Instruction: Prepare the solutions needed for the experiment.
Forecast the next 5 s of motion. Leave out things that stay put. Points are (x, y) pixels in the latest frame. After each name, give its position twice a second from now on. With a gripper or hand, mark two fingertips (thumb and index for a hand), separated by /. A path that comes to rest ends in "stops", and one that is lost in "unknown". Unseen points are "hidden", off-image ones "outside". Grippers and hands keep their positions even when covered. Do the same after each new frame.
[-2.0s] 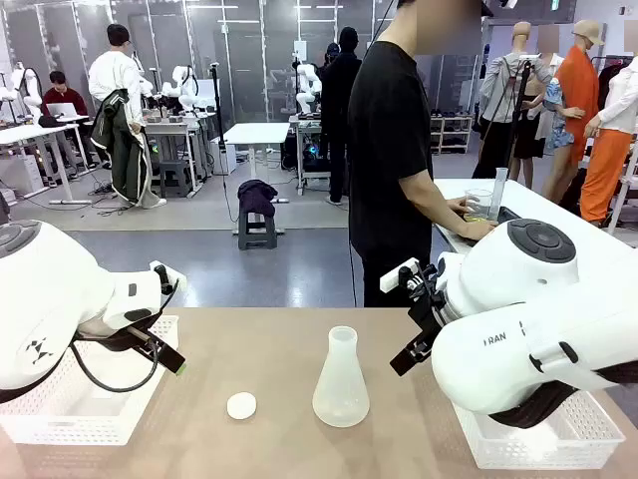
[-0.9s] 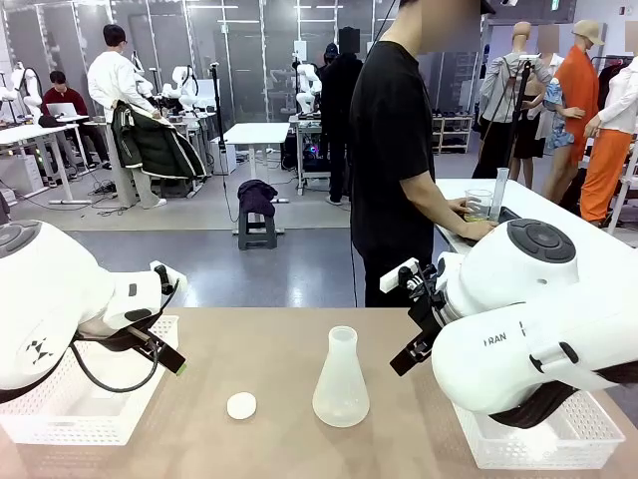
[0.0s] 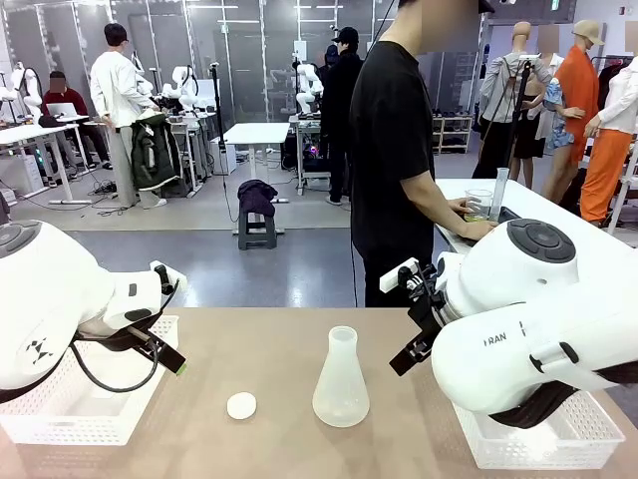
clear graduated cylinder: (497, 198) (497, 198) (497, 198) (497, 198) (497, 198) (497, 198) (498, 197) (486, 196) (422, 196) (353, 200) (289, 205)
clear measuring beaker with handle: (477, 207) (477, 207) (477, 207) (477, 207) (477, 207) (477, 207) (477, 206) (474, 204) (460, 199) (409, 204) (354, 211)
hand on the left: (492, 223)/(501, 231) (492, 223)/(501, 231) (492, 223)/(501, 232) (493, 222)/(501, 233) (496, 219)/(501, 235) (496, 219)/(501, 233) (495, 218)/(502, 230) (484, 213)/(490, 223) (424, 210)/(425, 224) (358, 213)/(356, 228) (297, 219)/(292, 234)
hand on the right: (473, 211)/(480, 201) (473, 211)/(480, 201) (473, 211)/(480, 201) (473, 211)/(480, 201) (472, 211)/(480, 201) (471, 211)/(480, 201) (470, 210)/(480, 200) (466, 205)/(479, 198) (446, 200)/(469, 202) (410, 201)/(423, 215) (357, 206)/(368, 226)
robot's left gripper: (178, 372)/(146, 350) (171, 363)/(137, 341) (142, 355)/(118, 360) (100, 310)/(94, 343) (101, 316)/(92, 349) stops
robot's right gripper: (431, 344)/(397, 369) (425, 323)/(388, 347) (442, 280)/(404, 279) (467, 275)/(435, 264) (490, 294)/(456, 312) (543, 280)/(537, 328) (546, 271)/(545, 320) (519, 278)/(532, 323) (489, 295)/(510, 329) (480, 316)/(502, 345) (481, 334)/(503, 361)

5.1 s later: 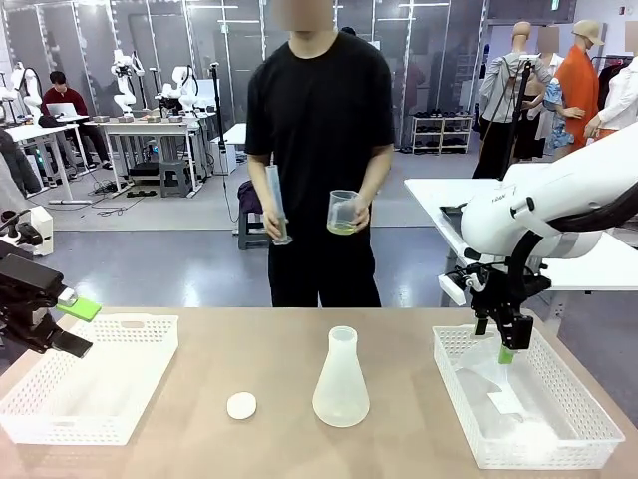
translucent plastic funnel: (486, 364) (486, 364) (487, 363) (488, 359) (500, 317) (508, 274) (499, 234) (434, 206) (368, 200) (353, 210) (354, 210)
clear graduated cylinder: (277, 206) (259, 215) (264, 236) (261, 250) (252, 258) (246, 264) (252, 264) (264, 267) (270, 267) stops
clear measuring beaker with handle: (343, 213) (338, 218) (355, 247) (355, 263) (349, 266) (345, 268) (347, 268) (354, 272) (360, 272) (365, 273) (365, 274)
hand on the left: (285, 221)/(280, 236) (270, 230)/(262, 246) (275, 252)/(266, 270) (272, 267)/(262, 285) (263, 275)/(254, 294) (257, 282)/(249, 301) (265, 283)/(257, 302) (277, 286)/(269, 304) (282, 286)/(274, 304) stops
hand on the right: (346, 208)/(357, 228) (338, 211)/(353, 232) (352, 239)/(370, 261) (353, 250)/(372, 276) (346, 252)/(368, 277) (340, 253)/(366, 278) (341, 254)/(368, 279) (343, 258)/(372, 283) (339, 264)/(376, 284) (346, 264)/(382, 284) (348, 264)/(382, 285)
robot's right gripper: (481, 338)/(504, 364) (482, 351)/(498, 368) (489, 355)/(493, 359) (494, 354)/(496, 356) (502, 333)/(503, 334) (526, 279)/(527, 281) (513, 238)/(515, 241) (454, 220)/(455, 223) (375, 216)/(377, 220) (367, 227)/(369, 231) (368, 223)/(370, 227)

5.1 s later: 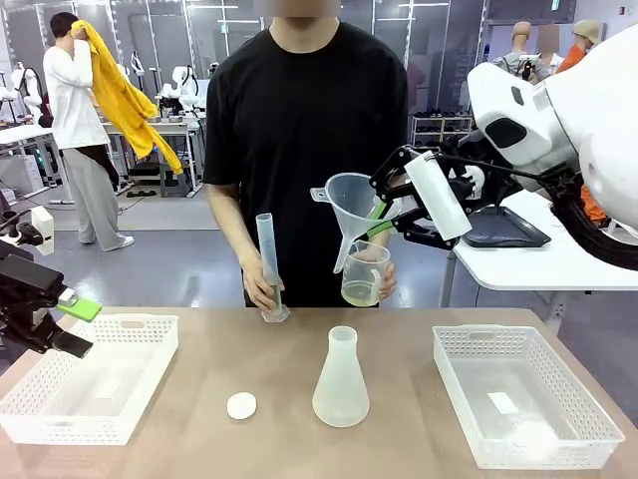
translucent plastic funnel: (354, 210) (353, 250) (351, 269) (353, 281) (353, 292) (349, 301) (346, 310) (344, 316) stops
clear graduated cylinder: (270, 268) (267, 269) (267, 271) (268, 273) (268, 274) (268, 275) (268, 276) (268, 277) (268, 279) (270, 281) (273, 280)
clear measuring beaker with handle: (365, 274) (366, 276) (366, 277) (368, 277) (370, 276) (371, 276) (372, 276) (373, 276) (375, 277) (379, 279) (385, 277)
hand on the right: (348, 264)/(382, 285) (350, 266)/(385, 285) (350, 267)/(385, 287) (351, 267)/(387, 287) (350, 267)/(389, 286) (349, 267)/(390, 286) (349, 267)/(391, 285) (352, 265)/(392, 286) (355, 265)/(394, 286) (358, 267)/(397, 286) (363, 266)/(403, 280)
robot's right gripper: (368, 224)/(370, 228) (367, 262)/(369, 266) (363, 281)/(365, 284) (366, 294)/(368, 297) (366, 306)/(368, 310) (362, 315)/(364, 319) (357, 322)/(359, 325) (353, 315)/(361, 331) stops

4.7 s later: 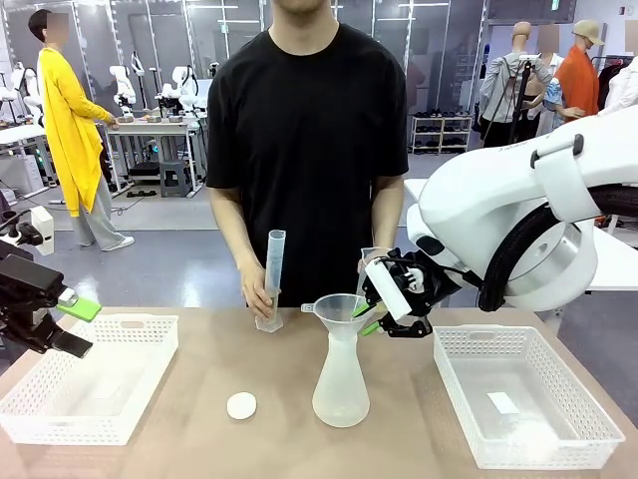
clear graduated cylinder: (273, 280) (273, 280) (275, 278) (281, 276) (286, 273) (289, 272) (289, 269) (289, 269) (289, 268) (291, 266) (291, 263)
clear measuring beaker with handle: (380, 278) (389, 275) (395, 273) (399, 273) (403, 274) (401, 275) (400, 275) (398, 274) (395, 273) (390, 270) (385, 269)
hand on the left: (278, 293)/(271, 314) (276, 287)/(271, 309) (274, 279)/(270, 301) (272, 268)/(267, 290) (272, 258)/(264, 280) (273, 251)/(264, 275) (274, 249)/(264, 271) (274, 247)/(264, 270) (275, 245)/(265, 268) (278, 242)/(266, 265) (279, 239)/(267, 261)
hand on the right: (359, 266)/(398, 285) (366, 266)/(406, 277) (372, 268)/(417, 270) (377, 274)/(429, 266) (381, 279)/(437, 262) (381, 278)/(432, 259) (381, 273)/(427, 256) (380, 269)/(423, 254) (379, 264)/(416, 252) (373, 249)/(407, 246) (362, 249)/(397, 243)
robot's right gripper: (356, 316)/(364, 332) (357, 301)/(366, 317) (408, 275)/(419, 293) (457, 291)/(469, 311) (460, 312)/(472, 331) (524, 347)/(533, 358) (491, 302)/(495, 294) (481, 237)/(485, 220) stops

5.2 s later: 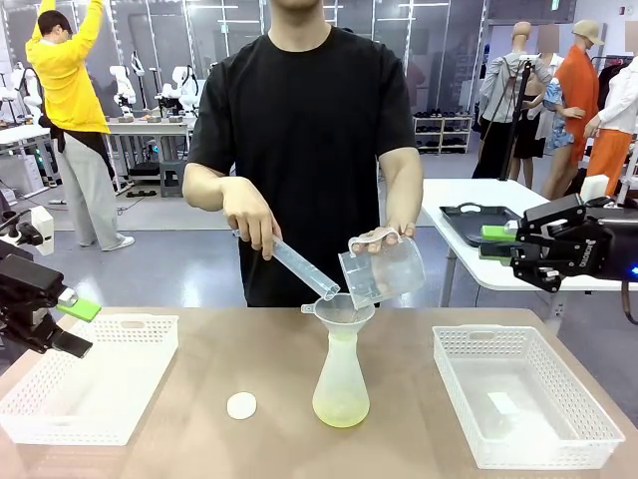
clear graduated cylinder: (291, 261) (287, 262) (265, 262) (307, 257) (349, 252) (388, 253) (415, 277) (443, 301) (465, 320) stops
clear measuring beaker with handle: (383, 268) (385, 269) (392, 259) (423, 267) (455, 275) (483, 286) (494, 308) (506, 330) (515, 348) stops
hand on the left: (280, 237)/(267, 259) (278, 244)/(267, 266) (265, 272)/(266, 296) (311, 265)/(313, 287) (356, 257)/(360, 278) (389, 251)/(393, 271) (371, 256)/(371, 273) (353, 260)/(348, 275) (321, 270)/(313, 283) (237, 304)/(230, 313) (237, 306)/(231, 316)
hand on the right: (357, 249)/(393, 242) (359, 251)/(398, 248) (364, 252)/(415, 269) (397, 260)/(441, 269) (429, 267)/(467, 268) (453, 274)/(485, 269) (442, 276)/(466, 277) (430, 278)/(448, 285) (413, 283)/(424, 294) (374, 298)/(383, 306) (367, 292)/(376, 302)
robot's right gripper: (479, 249)/(482, 231) (476, 285)/(481, 248) (478, 292)/(484, 246) (478, 292)/(484, 246) (476, 292)/(473, 250) (450, 267)/(431, 233) (412, 255)/(383, 233) (402, 254)/(370, 236) (406, 254)/(374, 236) (393, 276)/(361, 260) (373, 309)/(341, 295)

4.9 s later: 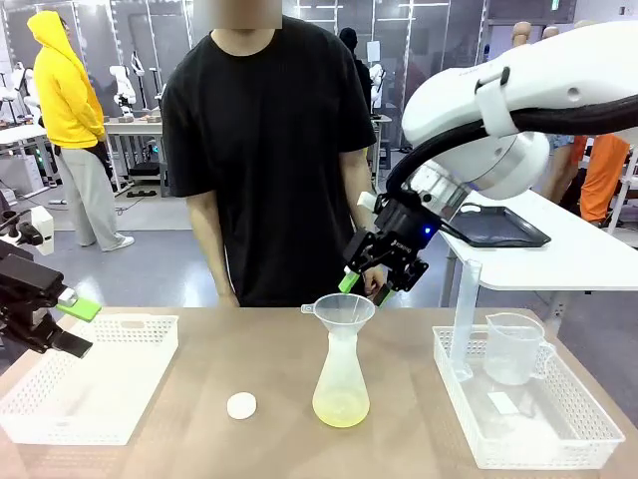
translucent plastic funnel: (343, 319) (343, 319) (339, 320) (341, 317) (348, 307) (361, 281) (379, 254) (434, 259) (532, 313) (534, 315) (530, 351)
translucent conical flask: (341, 382) (341, 382) (341, 382) (341, 382) (342, 382) (343, 383) (341, 382) (341, 382) (341, 382) (342, 382) (322, 334)
hand on the left: (238, 306)/(232, 316) (232, 304)/(227, 315) (241, 305)/(236, 316) (246, 305)/(239, 316) (246, 303)/(240, 315) (248, 302)/(241, 314) (248, 302)/(241, 314) (248, 299)/(242, 312) (291, 293)/(282, 319) (338, 327)/(348, 361) (311, 278)/(323, 307)
hand on the right: (368, 292)/(377, 302) (362, 292)/(372, 302) (376, 295)/(385, 305) (380, 298)/(390, 308) (384, 302)/(393, 310) (383, 302)/(392, 311) (383, 302)/(393, 311) (384, 302)/(393, 312) (385, 303)/(395, 312) (385, 299)/(389, 308) (388, 300)/(397, 309)
robot's right gripper: (375, 304)/(344, 289) (362, 319)/(339, 309) (352, 317)/(349, 316) (356, 319)/(355, 318) (363, 311)/(362, 311) (380, 280)/(379, 280) (384, 250)/(383, 249) (446, 260)/(445, 259) (545, 310)/(544, 309) (553, 320)/(551, 320) (548, 349)/(546, 348)

